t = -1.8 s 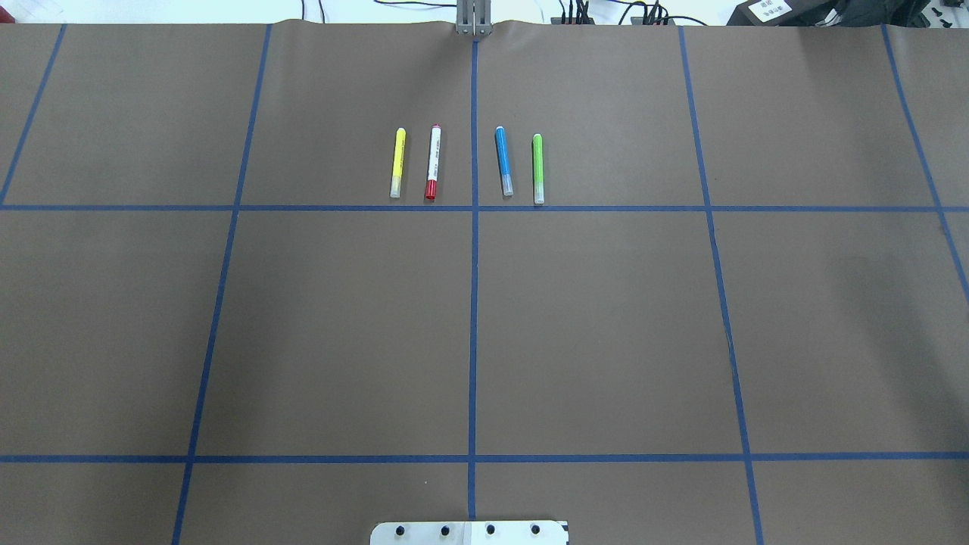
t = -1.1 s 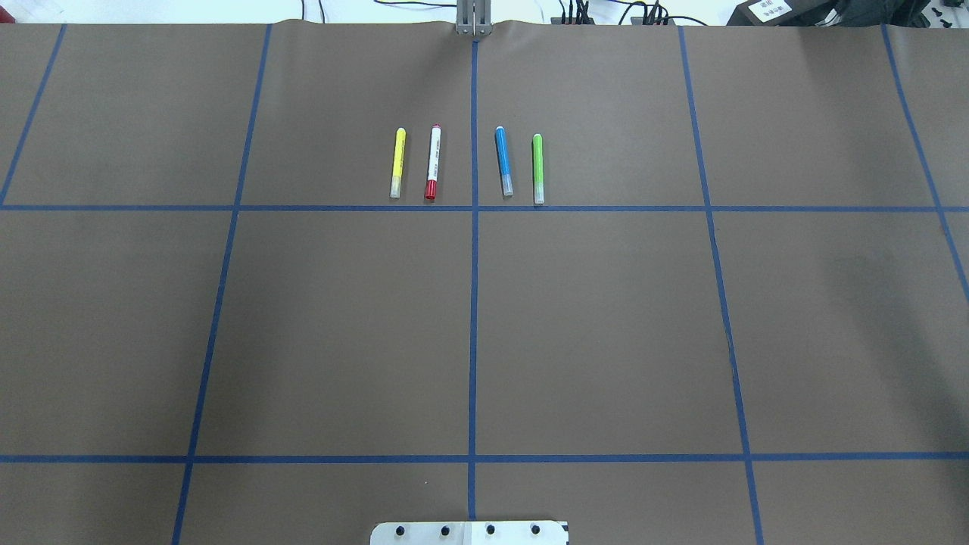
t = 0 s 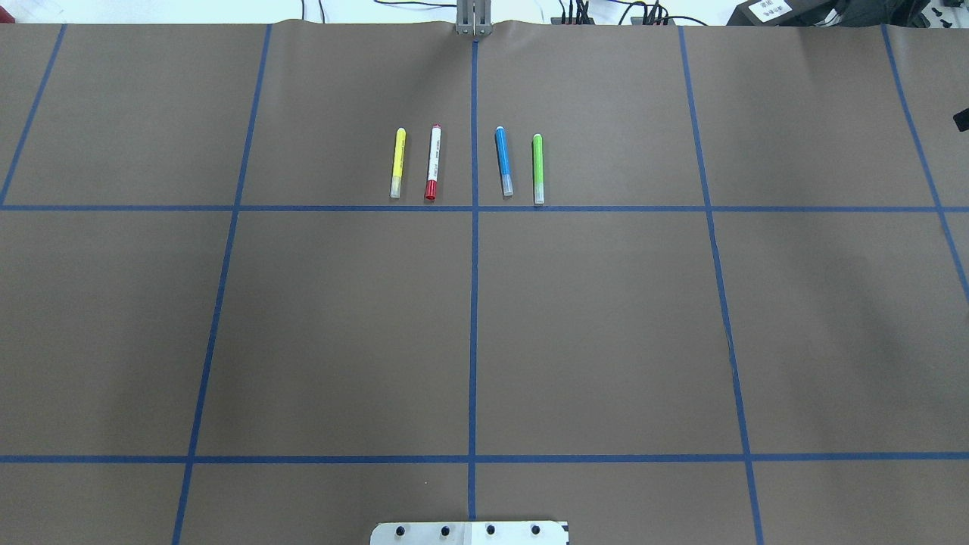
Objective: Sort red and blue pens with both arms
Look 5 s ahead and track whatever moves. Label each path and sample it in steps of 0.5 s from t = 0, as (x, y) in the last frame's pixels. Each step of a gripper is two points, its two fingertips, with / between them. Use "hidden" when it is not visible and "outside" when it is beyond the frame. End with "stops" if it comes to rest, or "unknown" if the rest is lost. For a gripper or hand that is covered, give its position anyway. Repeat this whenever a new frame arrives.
robot's left gripper: outside (65, 85)/(119, 92) (196, 119)/(252, 126) (305, 165)/(359, 171) (355, 161)/(411, 156) (393, 164)/(441, 160) (416, 190)/(452, 188) (425, 193)/(449, 192) (423, 194)/(446, 193) (422, 198)/(444, 197) (429, 200)/(439, 200)
robot's right gripper: (960, 125)/outside (861, 105)/(923, 95) (784, 124)/(843, 113) (751, 144)/(810, 135) (750, 146)/(808, 137) (748, 149)/(806, 139) stops

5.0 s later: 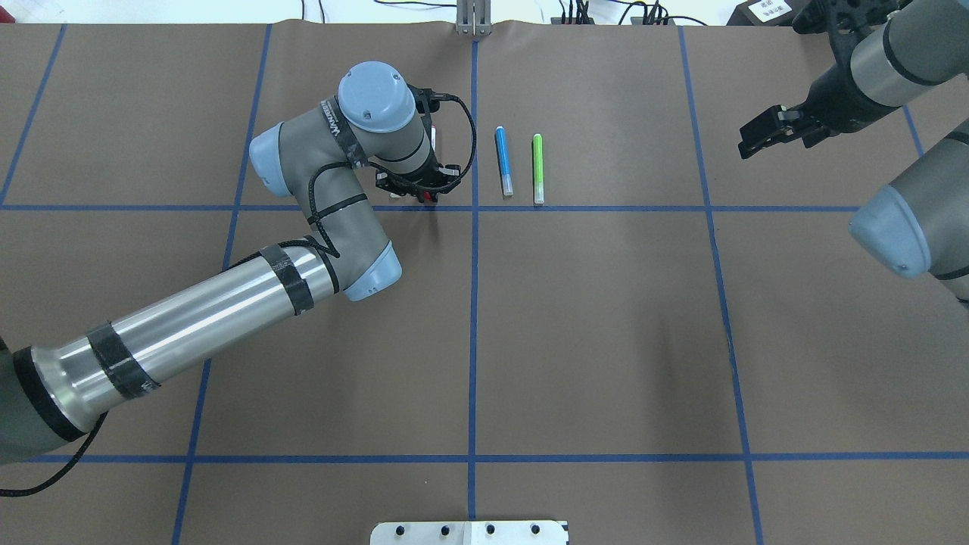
robot's left gripper: (429, 200)/(439, 200) (434, 195)/(445, 194) (436, 182)/(447, 182) (364, 178)/(377, 180) (175, 169)/(192, 174) outside outside outside outside outside outside

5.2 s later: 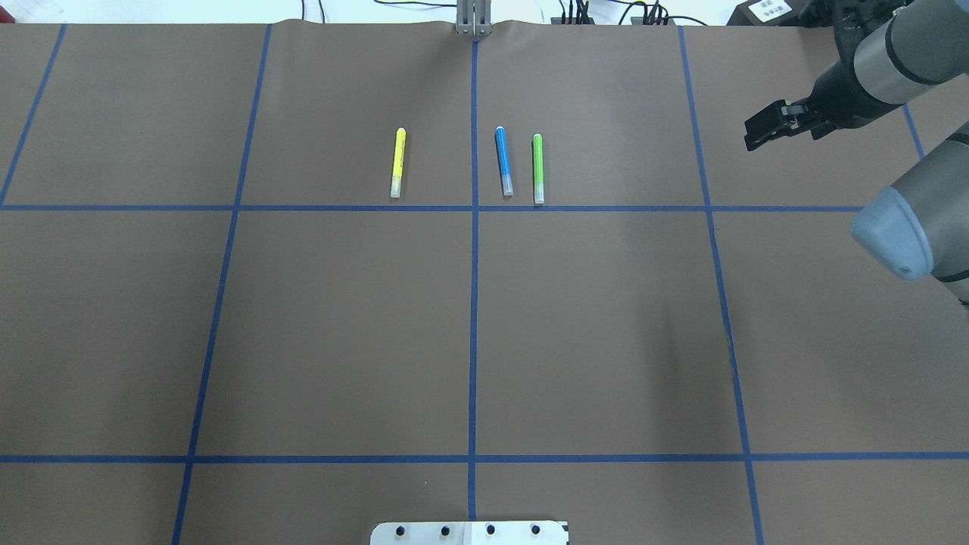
robot's right gripper: (750, 145)/(810, 135) (748, 141)/(808, 130) (748, 139)/(808, 128) (748, 137)/(808, 126) (748, 137)/(808, 126) (748, 138)/(808, 126) (749, 139)/(809, 127) (749, 140)/(809, 129) (742, 147)/(802, 135) (674, 155)/(733, 149) (583, 152)/(640, 150)

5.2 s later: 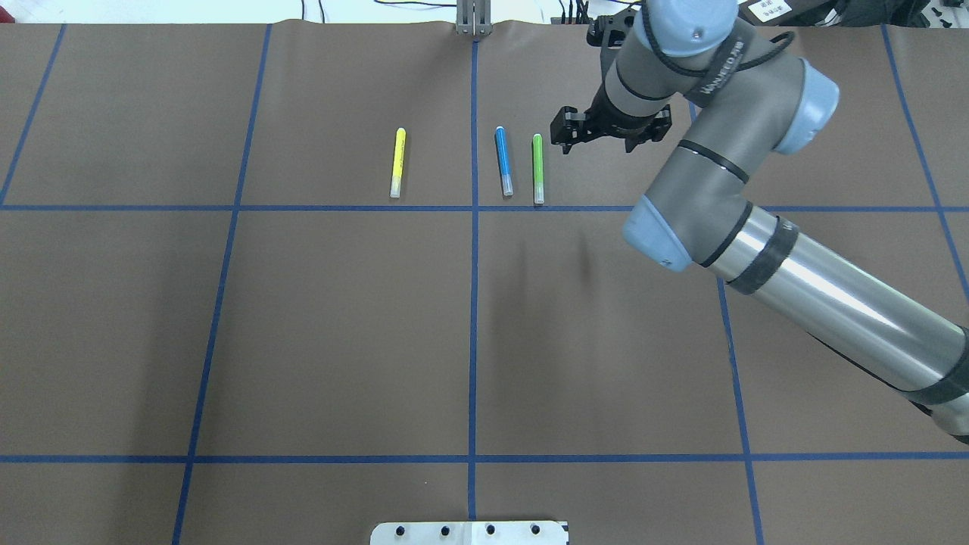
blue pen: (504, 162) (504, 162) (504, 162) (504, 162) (504, 162) (506, 149) (510, 126) (524, 106) (624, 109) (725, 112) hidden
robot's right gripper: (544, 149)/(600, 149) (487, 165)/(539, 165) (476, 177)/(525, 176) (492, 186)/(517, 185) (498, 187)/(516, 187) (498, 185)/(508, 185) (488, 156)/(497, 156) (516, 139)/(527, 139) (603, 143)/(614, 143) (715, 147)/(727, 146) (870, 171)/(882, 170)

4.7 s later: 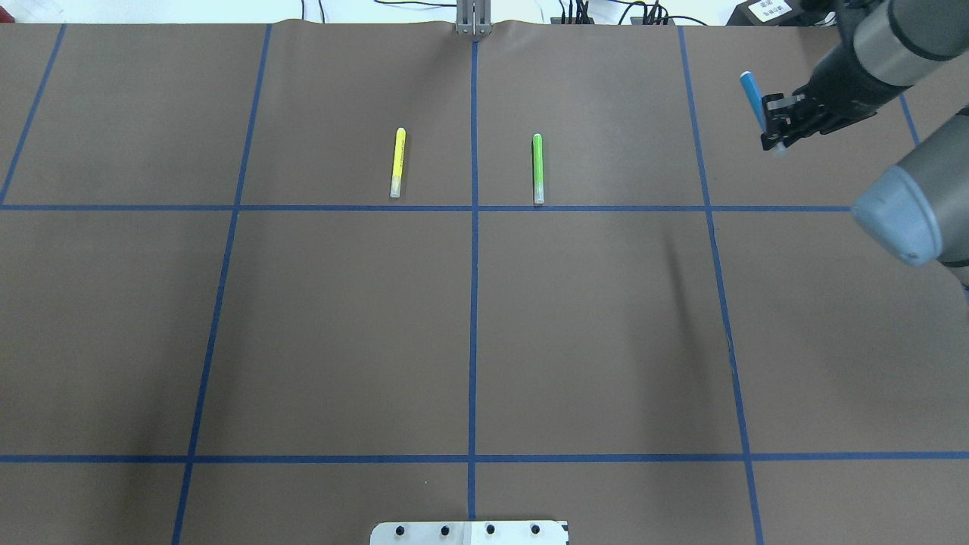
robot's right gripper: (763, 146)/(775, 145) (944, 193)/(957, 192) outside outside outside outside outside outside outside outside outside

